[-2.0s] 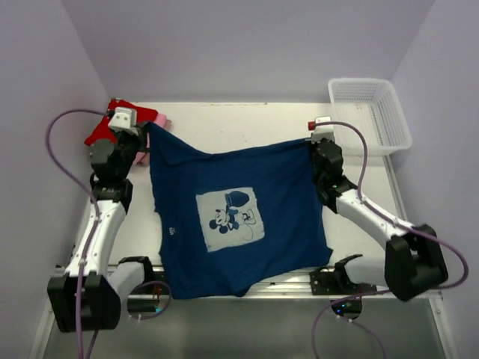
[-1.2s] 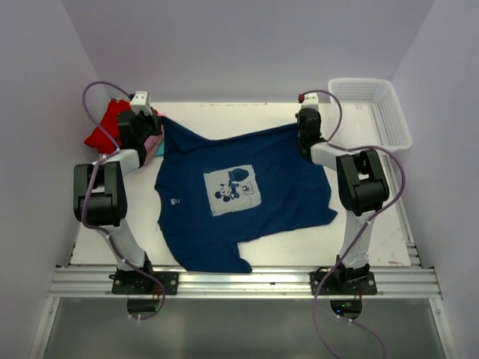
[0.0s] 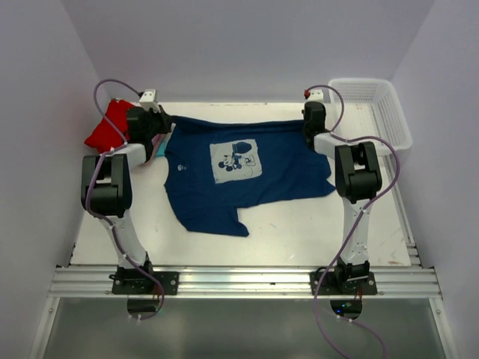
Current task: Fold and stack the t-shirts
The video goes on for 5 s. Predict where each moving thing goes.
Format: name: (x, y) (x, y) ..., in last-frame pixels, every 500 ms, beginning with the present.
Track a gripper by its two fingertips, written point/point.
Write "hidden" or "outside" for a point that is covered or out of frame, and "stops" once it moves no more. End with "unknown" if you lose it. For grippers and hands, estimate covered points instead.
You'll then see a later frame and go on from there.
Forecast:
robot's left gripper: (173, 118)/(173, 118) (166, 115)/(166, 115) (166, 131)/(166, 131) (166, 139)/(166, 139) (168, 146)/(168, 146) (171, 152)/(171, 152) (173, 161)/(173, 161) (168, 164)/(185, 159) (176, 139)/(177, 139) (191, 142)/(191, 142) (192, 149)/(192, 149)
robot's right gripper: (318, 122)/(318, 122) (318, 127)/(318, 127) (318, 128)/(318, 128) (319, 133)/(319, 133) (319, 136)/(319, 136) (319, 138)/(319, 138) (319, 138)/(319, 138) (311, 139)/(329, 139) (315, 118)/(315, 118) (304, 131)/(304, 131) (298, 141)/(298, 141)

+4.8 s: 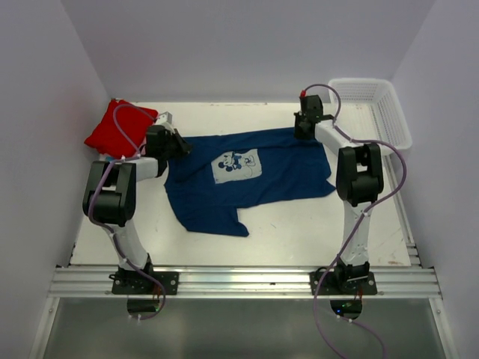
navy blue Mickey Mouse t-shirt: (241, 175) (241, 174) (242, 165) stops
robot's left gripper: (192, 147)/(192, 147) (195, 148)/(195, 148) (202, 128)/(202, 128) (198, 120)/(198, 120) (194, 173)/(210, 173) (183, 202)/(204, 199) (203, 163)/(219, 160) (216, 142)/(216, 142) (210, 150)/(210, 150) (208, 152)/(208, 152) (204, 155)/(204, 155)
robot's right gripper: (299, 137)/(299, 137) (298, 144)/(298, 144) (301, 138)/(301, 138) (304, 138)/(304, 138) (288, 160)/(298, 160) (291, 173)/(306, 173) (287, 184)/(288, 184) (270, 186)/(270, 186) (263, 182)/(263, 182) (259, 180)/(260, 180) (233, 154)/(236, 153)

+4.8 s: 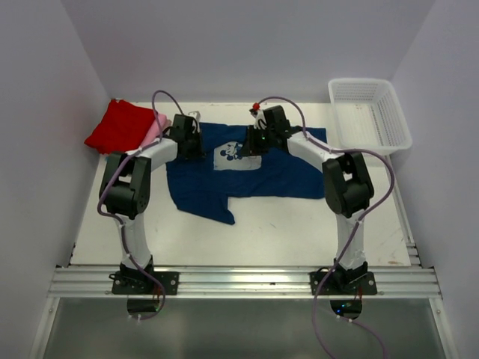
robot's left gripper: (204, 155)/(204, 155) (198, 152)/(205, 151) (173, 158)/(195, 155) (173, 161)/(190, 157) (188, 154)/(193, 153) (192, 140)/(192, 140) (199, 118)/(199, 118) (203, 114)/(203, 114) stops
robot's right gripper: (240, 155)/(243, 155) (228, 161)/(231, 161) (232, 170)/(235, 170) (235, 175)/(237, 175) (236, 175)/(237, 175) (232, 173)/(233, 173) (212, 151)/(217, 152) (203, 152)/(210, 154) (195, 162)/(208, 153) (204, 150)/(218, 134) (206, 154)/(221, 137)

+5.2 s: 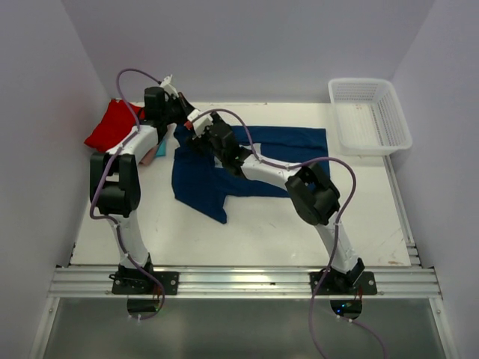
robot's left gripper: (202, 114)/(202, 114) (203, 106)/(203, 106) (200, 105)/(200, 105) (201, 102)/(201, 102) (202, 99)/(202, 99) (202, 99)/(202, 99) (202, 100)/(202, 100) (201, 99)/(201, 99) (201, 100)/(201, 100) (201, 106)/(201, 106) (202, 120)/(202, 120)
robot's right gripper: (195, 139)/(212, 123) (194, 147)/(209, 130) (185, 138)/(200, 123) (195, 138)/(210, 124) (209, 143)/(223, 129) (215, 148)/(228, 134) (206, 139)/(220, 124) (205, 136)/(220, 121) (209, 134)/(216, 127) (225, 139)/(225, 139) (229, 139)/(229, 139)

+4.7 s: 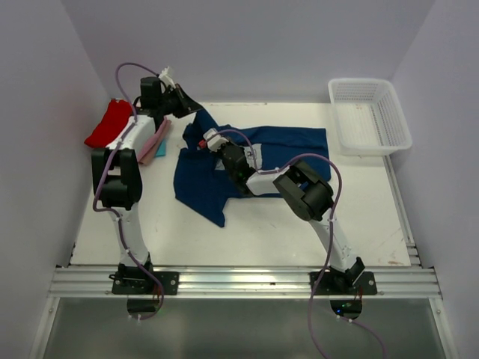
robot's left gripper: (202, 107)/(202, 107) (201, 136)/(201, 136) (198, 140)/(198, 140) (194, 168)/(200, 164) (207, 126)/(208, 125) (212, 137)/(212, 137) (193, 135)/(193, 135) (191, 127)/(194, 126) (199, 201)/(202, 200) (186, 214)/(189, 214) (186, 215)/(188, 215)
robot's right gripper: (228, 137)/(228, 137) (229, 143)/(230, 142) (229, 150)/(246, 136) (241, 142)/(262, 130) (265, 154)/(265, 154) (282, 165)/(282, 165) (285, 168)/(285, 168) (286, 171)/(286, 171) (279, 190)/(284, 189) (256, 200)/(265, 197) (222, 220)/(230, 217)

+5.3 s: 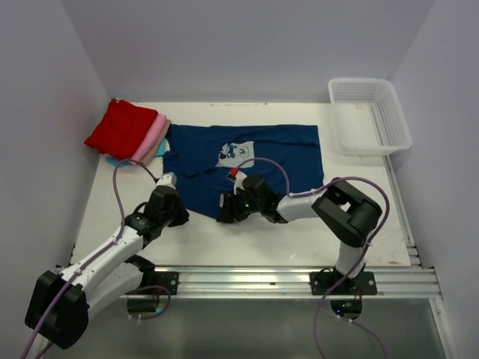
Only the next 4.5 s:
navy blue Mickey Mouse t-shirt: (238, 162) (238, 162) (239, 162) (239, 162) (239, 162) (239, 162) (240, 163) (241, 165) (244, 166) (245, 169)
robot's left gripper: (186, 214)/(188, 214) (188, 218)/(188, 218) (196, 221)/(199, 221) (190, 215)/(208, 209) (192, 209)/(207, 204) (190, 203)/(197, 200) (191, 199)/(191, 199) (192, 193)/(192, 193) (193, 198)/(193, 198) (200, 195)/(200, 195)
robot's right gripper: (217, 219)/(223, 217) (206, 207)/(206, 207) (193, 190)/(193, 190) (193, 189)/(193, 189) (191, 186)/(191, 186) (191, 187)/(191, 187) (194, 190)/(194, 190) (208, 184)/(212, 182) (218, 197)/(233, 189) (223, 226)/(227, 227)

